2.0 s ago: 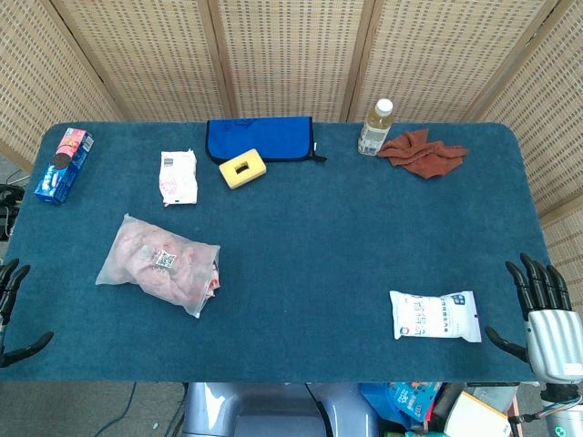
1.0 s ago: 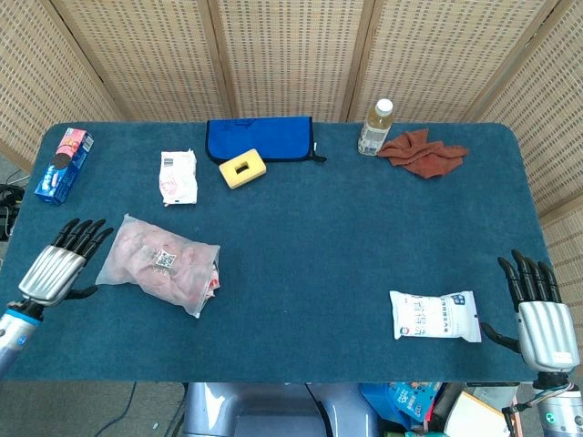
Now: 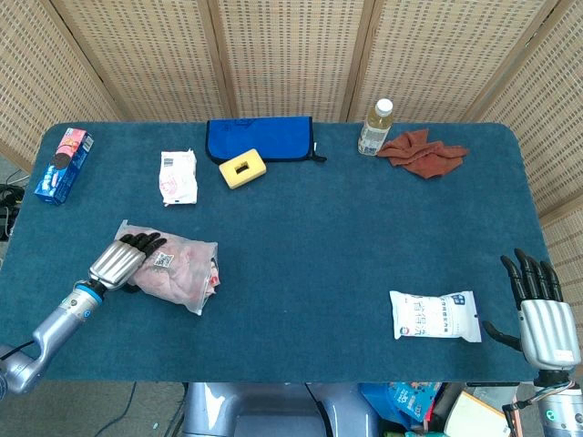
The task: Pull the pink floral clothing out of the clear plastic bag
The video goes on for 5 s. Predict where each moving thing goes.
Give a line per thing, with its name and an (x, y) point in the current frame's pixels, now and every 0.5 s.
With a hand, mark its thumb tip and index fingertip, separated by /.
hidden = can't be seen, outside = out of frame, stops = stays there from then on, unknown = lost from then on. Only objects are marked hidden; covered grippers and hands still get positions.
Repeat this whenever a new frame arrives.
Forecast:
clear plastic bag: (164, 265) (168, 272) (212, 247) (263, 247) (282, 249) (301, 249) (313, 251) (317, 253) (318, 255) (313, 259) (294, 265)
pink floral clothing: (167, 266) (176, 271) (217, 246) (270, 246) (288, 249) (307, 249) (319, 251) (322, 253) (322, 255) (319, 258) (304, 264)
left robot hand: (139, 289)/(167, 240) (141, 284)/(157, 253) (175, 266)/(197, 227) (222, 262)/(248, 226) (238, 263)/(265, 228) (258, 264)/(283, 228) (271, 265)/(296, 228) (276, 267)/(302, 231) (276, 267)/(303, 231) (271, 267)/(297, 232) (255, 271)/(280, 238)
right robot hand: (485, 322)/(502, 256) (476, 324)/(494, 258) (452, 307)/(460, 237) (423, 280)/(420, 223) (395, 278)/(390, 228) (363, 280)/(361, 226) (346, 283)/(346, 224) (349, 284)/(340, 225) (350, 283)/(341, 229) (344, 284)/(342, 238) (328, 283)/(333, 247)

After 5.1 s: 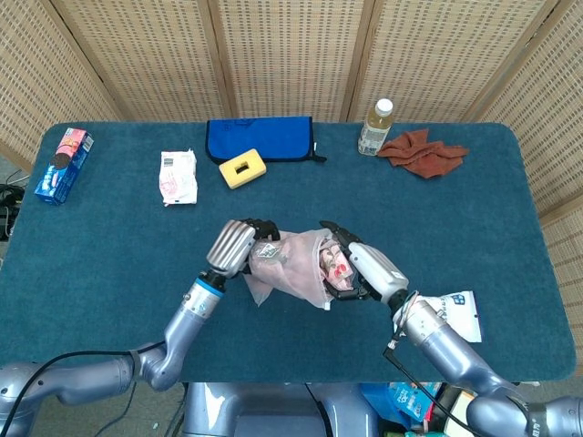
clear plastic bag: (291, 266) (287, 281) (297, 290) (299, 291) (299, 291) (299, 291) (299, 291) (300, 291) (282, 277) (237, 246) (136, 236)
pink floral clothing: (301, 265) (297, 281) (304, 290) (306, 291) (306, 291) (306, 291) (306, 291) (308, 291) (315, 279) (332, 254) (363, 254)
left robot hand: (252, 271)/(277, 239) (236, 279)/(259, 239) (223, 280)/(244, 224) (228, 269)/(243, 240) (249, 262)/(260, 243) (257, 263)/(263, 252) (259, 261)/(263, 255) (259, 261)/(260, 256) (235, 250)/(235, 245) (177, 224)/(177, 218) (69, 221)/(67, 216)
right robot hand: (325, 283)/(332, 249) (329, 302)/(333, 269) (345, 313)/(346, 284) (348, 316)/(349, 287) (348, 316)/(349, 287) (348, 316)/(349, 287) (348, 316)/(349, 287) (351, 314)/(352, 286) (361, 302)/(366, 276) (384, 274)/(394, 256) (416, 260)/(424, 247)

